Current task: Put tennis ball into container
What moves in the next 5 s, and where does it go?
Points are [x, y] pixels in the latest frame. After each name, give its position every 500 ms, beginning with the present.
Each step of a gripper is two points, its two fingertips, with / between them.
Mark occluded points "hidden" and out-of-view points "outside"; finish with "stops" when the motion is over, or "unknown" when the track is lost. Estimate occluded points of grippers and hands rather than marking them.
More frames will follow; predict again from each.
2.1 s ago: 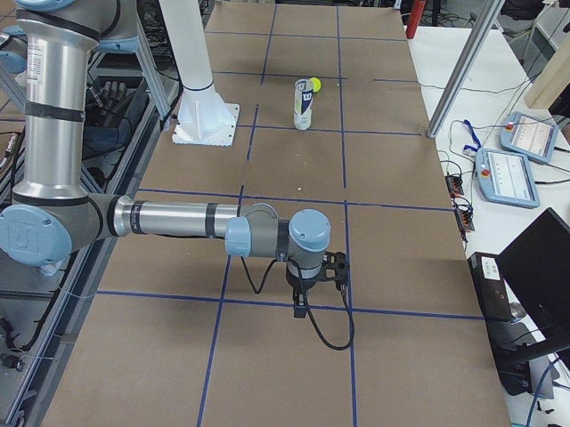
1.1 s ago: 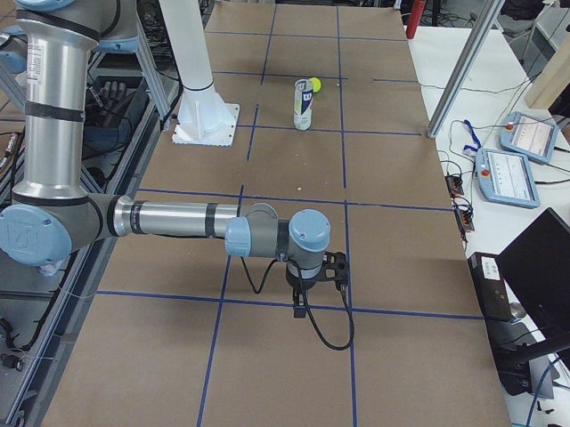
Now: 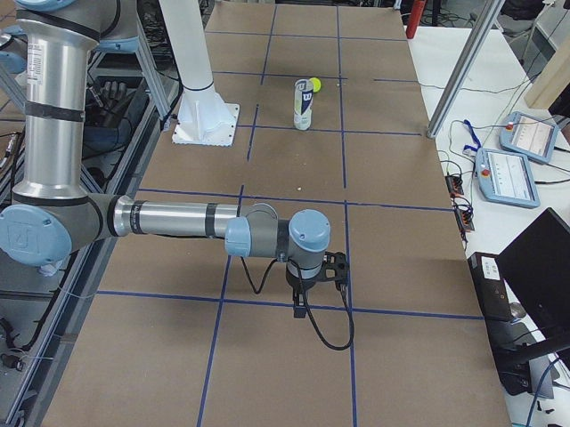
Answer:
robot's left gripper: outside [339, 18]/[340, 24] [332, 44]/[334, 52] [323, 63]/[325, 71] [316, 74]/[318, 83] [311, 81]/[313, 91] [309, 84]/[310, 94] [312, 83]/[313, 93] stops

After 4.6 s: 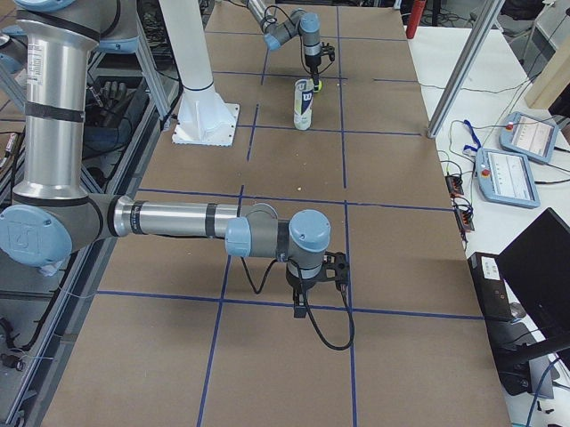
yellow tennis ball: [314, 85] [314, 85] [315, 79] [318, 62] [319, 49] [314, 46] [312, 53] [312, 63] [309, 68] [307, 73] [306, 79]
robot's left gripper: [314, 84]/[316, 94] [314, 85]/[316, 95] [314, 87]/[316, 94] [318, 72]/[320, 79] [318, 45]/[321, 51] [312, 40]/[315, 46] [310, 58]/[314, 64] [309, 69]/[314, 76] [306, 76]/[310, 84] stops

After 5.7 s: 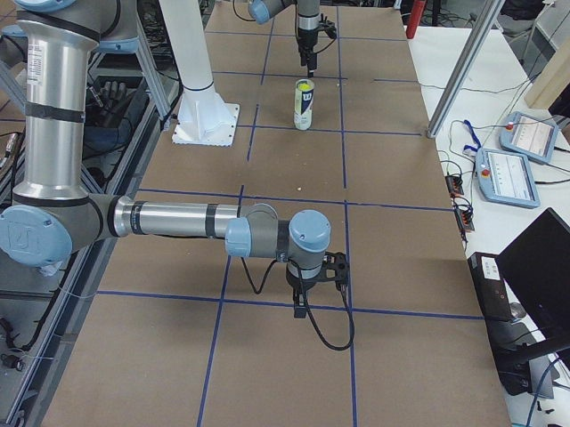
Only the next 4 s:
robot's left gripper: [305, 63]/[309, 73] [323, 37]/[323, 48] [341, 6]/[338, 16] outside outside stops

